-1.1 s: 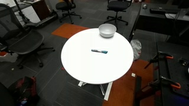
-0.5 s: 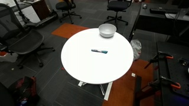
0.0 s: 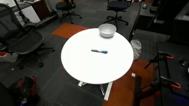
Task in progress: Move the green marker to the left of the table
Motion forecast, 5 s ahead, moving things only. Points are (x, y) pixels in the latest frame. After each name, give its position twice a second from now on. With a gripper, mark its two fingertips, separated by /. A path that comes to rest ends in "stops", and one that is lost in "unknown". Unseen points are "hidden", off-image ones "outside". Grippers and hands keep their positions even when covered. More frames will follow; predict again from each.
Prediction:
gripper: (154, 6)/(152, 26) (128, 15)/(123, 30) (116, 22)/(112, 34) (112, 28)/(110, 38) (106, 34)/(104, 44) (103, 38)/(101, 47) (102, 41)/(100, 49) (102, 44)/(99, 52) (101, 46)/(99, 54) (100, 48)/(98, 54) (99, 50)/(98, 52)

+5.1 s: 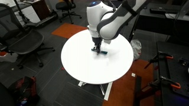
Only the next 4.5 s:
green marker: (99, 52) (96, 51) (91, 54) (92, 58) (93, 61) (92, 65) (91, 65) stops
gripper: (99, 50)/(98, 52) (96, 50)/(95, 52) (89, 52)/(89, 54) (91, 58)/(92, 60) (92, 60)/(93, 62) (91, 65)/(92, 67) (89, 64)/(91, 68) (84, 59)/(89, 68) (78, 51)/(84, 62) (78, 44)/(84, 56)

